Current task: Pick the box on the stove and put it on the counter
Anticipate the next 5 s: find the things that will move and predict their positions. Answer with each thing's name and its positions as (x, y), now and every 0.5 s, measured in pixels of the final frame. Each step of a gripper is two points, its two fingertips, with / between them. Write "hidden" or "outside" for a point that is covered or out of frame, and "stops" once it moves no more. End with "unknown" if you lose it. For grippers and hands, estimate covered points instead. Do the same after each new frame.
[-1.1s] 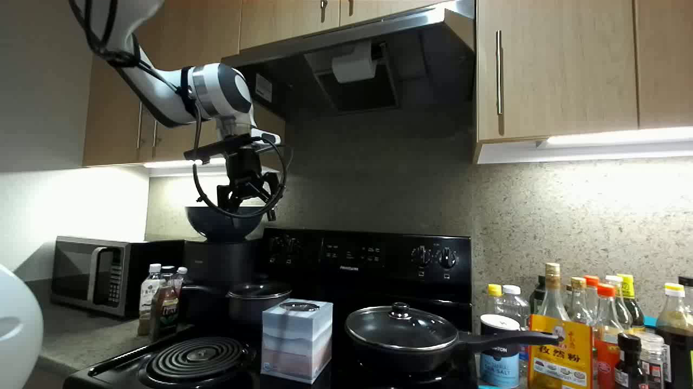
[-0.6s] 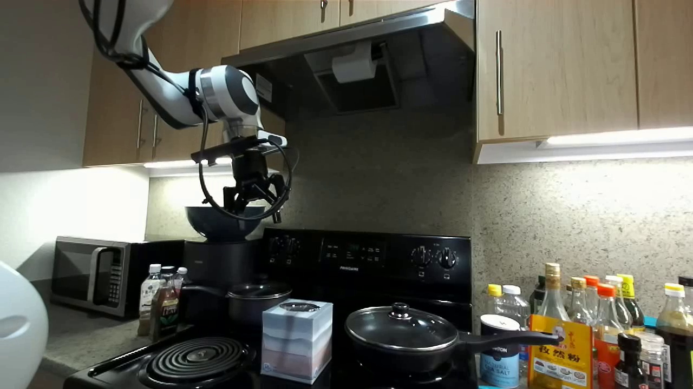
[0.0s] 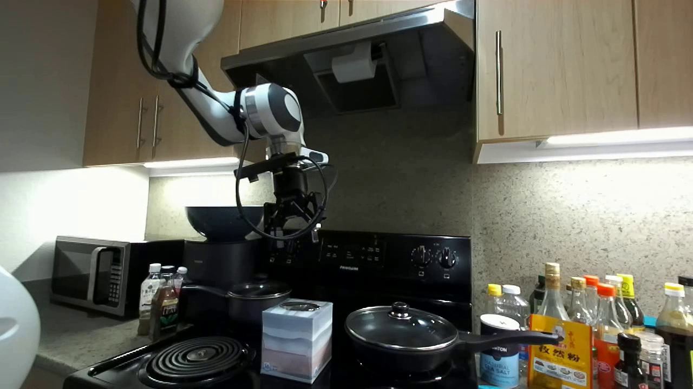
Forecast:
pastel striped tissue box: (297, 340) (297, 340) (297, 340) (297, 340) (297, 340) (297, 341) (299, 341) (305, 331) (311, 321) (337, 303) (376, 284)
gripper: (313, 241)/(281, 246) (323, 251)/(292, 255) (328, 264)/(292, 268) (347, 296)/(309, 298) (334, 301)/(297, 298) (334, 317)/(299, 313) (332, 321)/(307, 319) (329, 319)/(321, 318) (331, 312)/(326, 311) (360, 277)/(355, 277) (404, 258)/(399, 257)

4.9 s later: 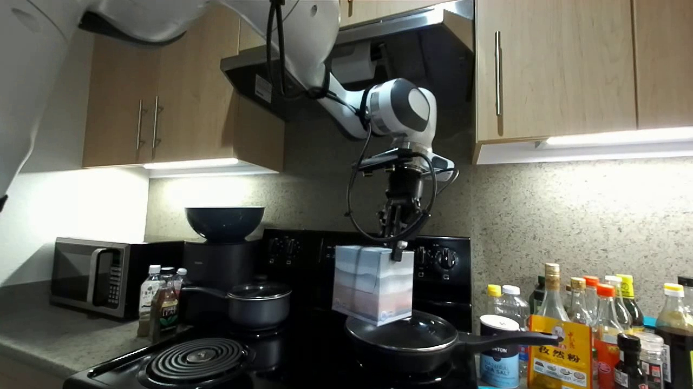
pastel striped tissue box: (372, 284) (385, 282) (405, 284) (493, 300) (521, 308) (562, 329) (598, 365) (605, 383) (598, 387) stops
gripper: (396, 260)/(391, 259) (405, 260)/(401, 259) (425, 262)/(420, 260) (519, 274)/(512, 272) (539, 286)/(534, 283) (572, 299)/(567, 296) (611, 351)/(607, 347) outside/(615, 387) outside outside (629, 375)/(613, 358)

